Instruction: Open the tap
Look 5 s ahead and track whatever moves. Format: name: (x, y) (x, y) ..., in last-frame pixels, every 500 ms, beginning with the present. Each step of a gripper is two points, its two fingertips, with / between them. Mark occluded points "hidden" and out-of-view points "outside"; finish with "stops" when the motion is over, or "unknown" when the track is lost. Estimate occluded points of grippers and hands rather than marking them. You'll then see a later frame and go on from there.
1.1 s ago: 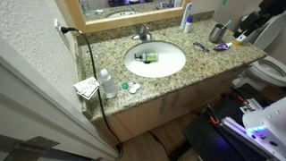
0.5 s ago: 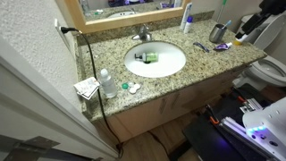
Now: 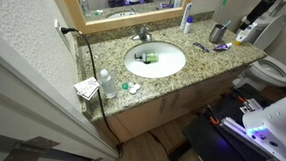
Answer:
black robot gripper: (240, 29)/(244, 30) (225, 36)/(230, 36) (210, 43)/(216, 42) (191, 40)/(200, 37) (172, 36)/(183, 33) (161, 34)/(173, 31) (153, 33)/(166, 31) (145, 32)/(158, 30) (143, 32)/(156, 30) (143, 32)/(151, 30) (144, 28)/(148, 27)

